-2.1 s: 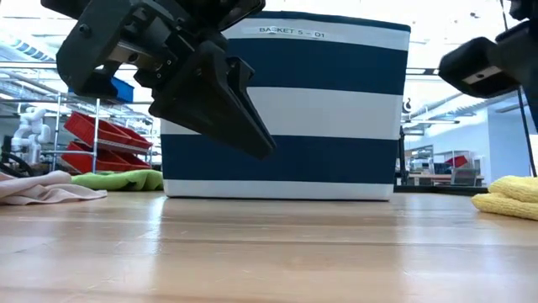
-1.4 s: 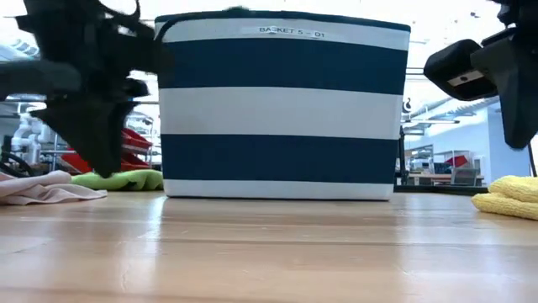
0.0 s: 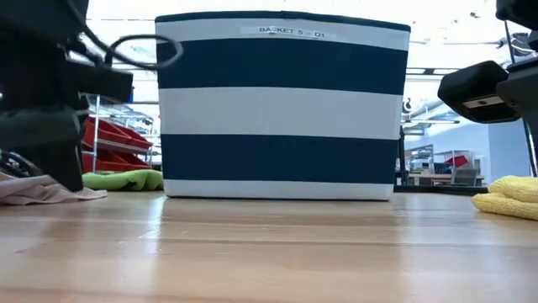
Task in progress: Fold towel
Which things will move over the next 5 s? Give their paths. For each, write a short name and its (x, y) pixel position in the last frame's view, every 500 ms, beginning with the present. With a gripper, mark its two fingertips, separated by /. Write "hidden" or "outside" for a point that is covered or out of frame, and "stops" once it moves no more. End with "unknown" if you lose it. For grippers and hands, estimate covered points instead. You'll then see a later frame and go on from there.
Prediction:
pale pink towel: (34, 189) (69, 181) (104, 173) (139, 164) (139, 163) (139, 161) (139, 161) (140, 160) (141, 160) (148, 152) (156, 145)
robot's left gripper: (77, 173)/(75, 189) (63, 202)/(62, 214) (91, 201)/(91, 201) (229, 101)/(229, 100) (248, 92)/(248, 92) (242, 96)/(242, 96) (241, 95)/(241, 95) (239, 94)/(239, 94) (242, 90)/(242, 90) (242, 89)/(242, 89) (269, 66)/(270, 64)
robot's right gripper: outside outside outside outside/(508, 148) (397, 142)/(367, 136) (331, 167)/(320, 155) (330, 162)/(321, 149) (333, 158)/(323, 144) (327, 177)/(318, 163) (308, 167)/(307, 167) (329, 36)/(329, 36)

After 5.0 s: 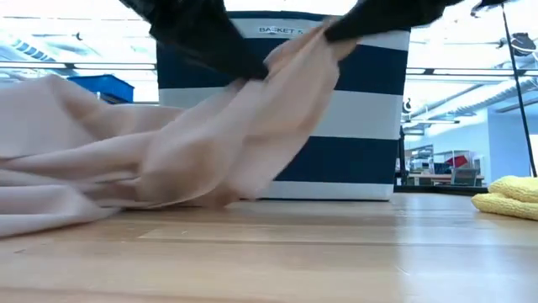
pale pink towel: (156, 145) (177, 148) (185, 149) (189, 149) (191, 142) (198, 129) (216, 96) (231, 159) (229, 179) stops
robot's left gripper: (269, 66)/(270, 64) outside (236, 10)/outside (182, 204)/(156, 216) (169, 232)/(167, 233) (189, 1)/(188, 1) outside (115, 136)/(108, 144) (145, 27)/(133, 28) (25, 43)/outside (36, 109)/outside
robot's right gripper: (329, 36)/(329, 36) outside (366, 8)/(366, 8) (366, 11)/(366, 11) (367, 13)/(367, 13) (380, 19)/(380, 19) outside (464, 58)/(464, 58) (457, 96)/(457, 96) (446, 90)/(446, 90) (446, 89)/(446, 89)

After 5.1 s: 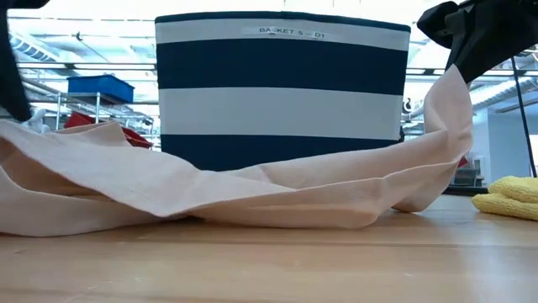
pale pink towel: (227, 180) (229, 182) (220, 152) (218, 141) (226, 158) (229, 168) (225, 170) (223, 173) (223, 177) (223, 179) (223, 183)
robot's left gripper: (30, 113)/outside (49, 127)/(37, 131) (84, 45)/(83, 45) (82, 25)/(82, 25) (80, 61)/(74, 62) (74, 58)/(50, 59) (68, 44)/(32, 40) (47, 54)/outside (74, 56)/(25, 48) (34, 76)/outside (25, 105)/(4, 105)
robot's right gripper: (446, 89)/(446, 89) (444, 87)/(444, 87) (447, 86)/(447, 86) (444, 53)/(444, 53) (453, 53)/(453, 53) stops

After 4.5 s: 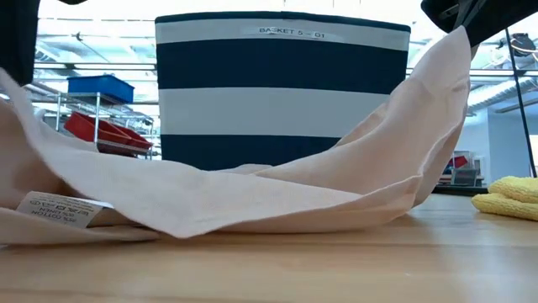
pale pink towel: (223, 179) (223, 183) (223, 185) (223, 186) (224, 187) (228, 186) (231, 186) (227, 164) (231, 128) (227, 130) (240, 170)
robot's left gripper: (34, 76)/outside (25, 105)/(4, 105) (35, 102)/outside outside (23, 171)/outside (34, 206)/outside (12, 216)/(10, 217) (74, 96)/(73, 96) (100, 50)/(100, 50) (107, 51)/(98, 54) (143, 49)/(132, 50)
robot's right gripper: (453, 52)/(453, 52) (453, 52)/(453, 52) (453, 52)/(453, 52) (453, 53)/(453, 53) (452, 62)/(452, 62) (452, 66)/(452, 66) (452, 66)/(452, 66) (452, 65)/(452, 65) (419, 44)/(419, 44) (431, 30)/(431, 30) (435, 29)/(435, 29)

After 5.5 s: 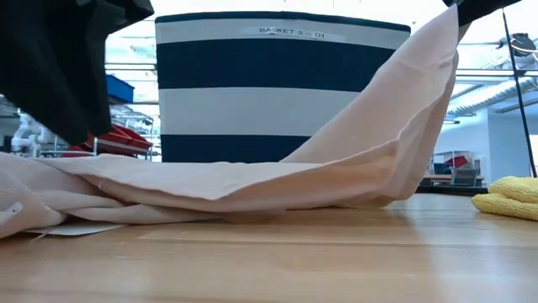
pale pink towel: (242, 171) (242, 171) (242, 172) (242, 170) (262, 154) (300, 125) (338, 96) (340, 88) (319, 84) (286, 118) (300, 134)
robot's left gripper: (115, 127)/(93, 133) (117, 165)/(86, 181) (99, 184)/(73, 196) (117, 159)/(101, 166) (104, 172)/(104, 172) (151, 36)/(151, 36) outside outside outside outside outside
robot's right gripper: (444, 29)/(444, 29) (444, 29)/(444, 29) (444, 29)/(444, 29) (443, 28)/(443, 28) (443, 34)/(443, 34) outside outside outside outside outside outside

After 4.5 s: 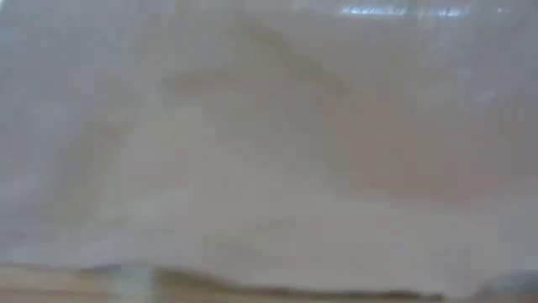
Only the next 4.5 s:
pale pink towel: (286, 118) (300, 134) (315, 150) (324, 162) (324, 168) (319, 183) (313, 196) (311, 196) (313, 183) (315, 181)
robot's left gripper: outside outside (221, 13)/(221, 13) (207, 14)/(207, 14) (178, 35)/(178, 35) (159, 88)/(159, 88) (149, 121)/(149, 121) (125, 144)/(125, 144) (124, 122)/(124, 122) (162, 51)/(162, 51)
robot's right gripper: outside outside outside (465, 34)/(465, 34) (493, 34)/(493, 34) outside outside outside outside outside

